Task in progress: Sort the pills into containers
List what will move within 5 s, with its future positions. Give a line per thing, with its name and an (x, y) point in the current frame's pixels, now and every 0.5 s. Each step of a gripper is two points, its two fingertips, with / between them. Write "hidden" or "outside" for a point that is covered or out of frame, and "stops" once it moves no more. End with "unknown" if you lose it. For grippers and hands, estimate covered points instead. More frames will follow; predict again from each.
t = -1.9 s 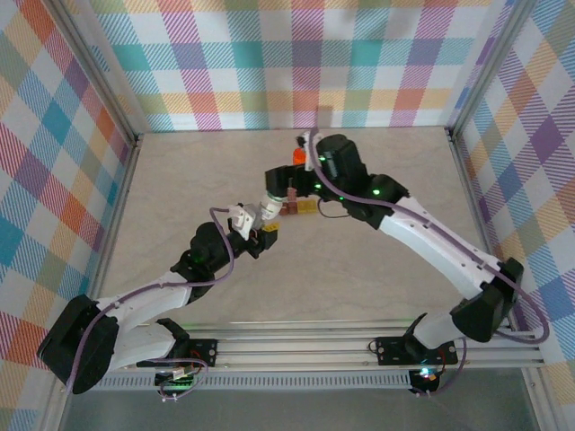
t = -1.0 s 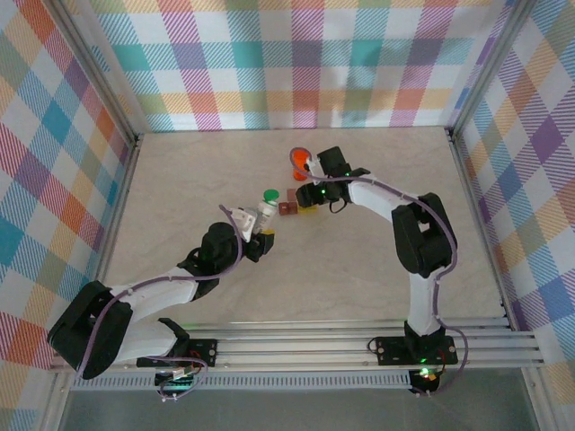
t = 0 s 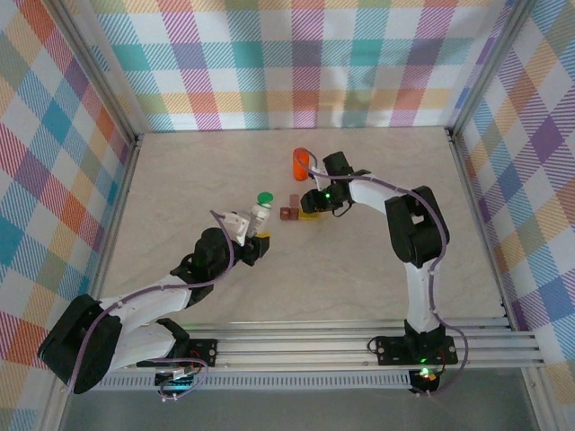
white pill bottle with green cap: (261, 211) (265, 218) (272, 219) (282, 219) (287, 218) (287, 217) (289, 215) (289, 213) stops
red and yellow pill organizer: (299, 211) (306, 220) stops
robot's left gripper: (254, 227)/(267, 233) (257, 234)/(269, 240) (264, 234)/(275, 240) (270, 233)/(281, 240) (272, 232)/(283, 240) (269, 231)/(280, 239) (269, 227)/(280, 236) (270, 226)/(279, 236) (267, 219)/(276, 230) (268, 218)/(275, 230) (271, 216)/(276, 230)
robot's right gripper: (304, 208)/(315, 206) (312, 220)/(325, 224) (307, 221)/(320, 227) (319, 210)/(335, 212) (330, 215)/(346, 216) stops

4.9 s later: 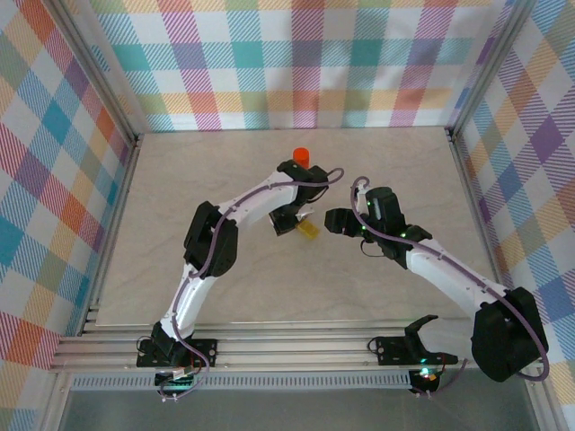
white pill bottle with green cap: (290, 210) (290, 212) (289, 214) (287, 216) (287, 216) (287, 216) (286, 215) (282, 210) (279, 204) (301, 190) (324, 177)
robot's left gripper: (270, 216)/(276, 230) (272, 215)/(276, 229) (271, 215)/(274, 229) (269, 217)/(274, 231) (265, 222)/(273, 235) (265, 224)/(275, 235) (270, 223)/(280, 233) (275, 205)/(284, 220) (279, 210)/(287, 225) (287, 214)/(294, 229) (254, 198)/(280, 219)
robot's right gripper: (327, 216)/(344, 217) (326, 217)/(343, 217) (325, 217)/(342, 218) (324, 219)/(340, 219) (322, 220)/(339, 221) (321, 224)/(338, 225) (316, 217)/(332, 217) (293, 202)/(301, 189) (276, 217)/(283, 202) (275, 217)/(282, 208) (314, 180)/(327, 176)

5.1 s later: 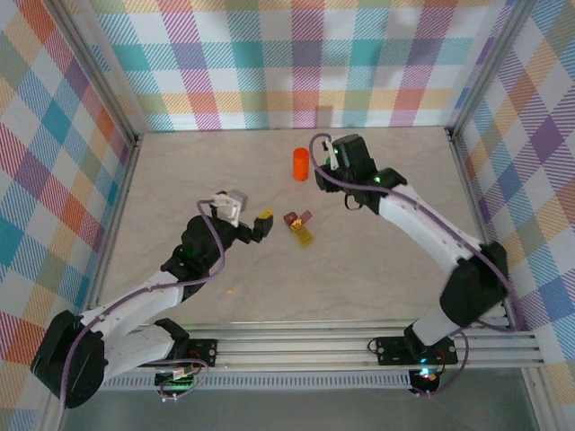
robot's left gripper: (238, 194)/(269, 209) (209, 200)/(240, 197) (215, 203)/(245, 200) (230, 189)/(258, 185) (287, 169)/(303, 164) (309, 173)/(320, 169) (313, 174)/(321, 170) (319, 174)/(323, 172) (322, 173)/(324, 172) (324, 169)/(326, 168) (325, 166)/(331, 164)
robot's right gripper: (322, 173)/(335, 169) (321, 177)/(332, 175) (316, 177)/(335, 174) (315, 166)/(337, 165) (331, 155)/(344, 157) (325, 159)/(335, 160) (325, 165)/(334, 166) (328, 167)/(332, 168) (330, 167)/(334, 169) (332, 164)/(337, 167) (338, 160)/(344, 165)

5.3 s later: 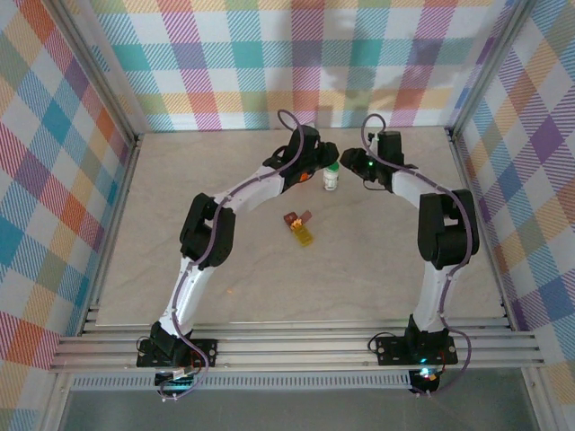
robot's left gripper: (328, 155)/(335, 152) (284, 168)/(292, 166) (266, 225)/(271, 224) (276, 222)/(280, 221) (280, 226)/(284, 225) (281, 226)/(284, 225) (274, 215)/(278, 214) (269, 226)/(273, 224) (265, 219)/(270, 217) (249, 208)/(253, 206) (238, 210)/(243, 208)
robot's right gripper: (341, 159)/(350, 164) (336, 170)/(345, 172) (326, 214)/(334, 216) (315, 214)/(321, 215) (301, 218)/(307, 218) (295, 222)/(301, 220) (295, 222)/(302, 220) (296, 223)/(303, 221) (294, 222)/(303, 219) (294, 225)/(309, 220) (293, 221)/(308, 214)

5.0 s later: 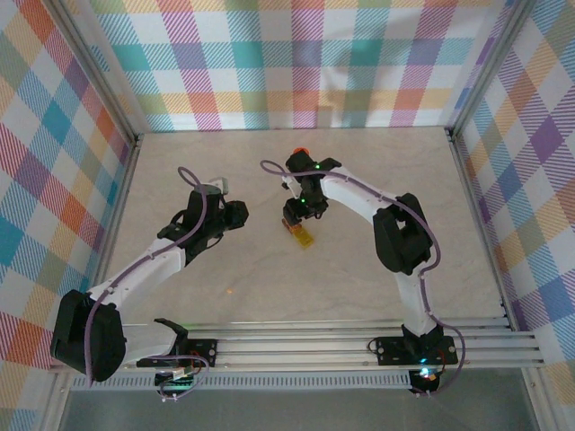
robot's left gripper: (238, 210)/(243, 208) (237, 212)/(243, 210) (237, 213)/(243, 212) (233, 209)/(239, 208) (229, 210)/(235, 208) (224, 210)/(231, 209) (189, 219)/(213, 212) (168, 229)/(200, 223) (180, 218)/(210, 215) stops
robot's right gripper: (293, 221)/(308, 214) (295, 220)/(309, 213) (296, 224)/(309, 218) (294, 225)/(308, 218) (298, 241)/(313, 228) (310, 230)/(326, 217) (338, 210)/(366, 201) (388, 217)/(419, 220) (392, 209)/(423, 214) (385, 197)/(415, 198) (383, 203)/(413, 204)

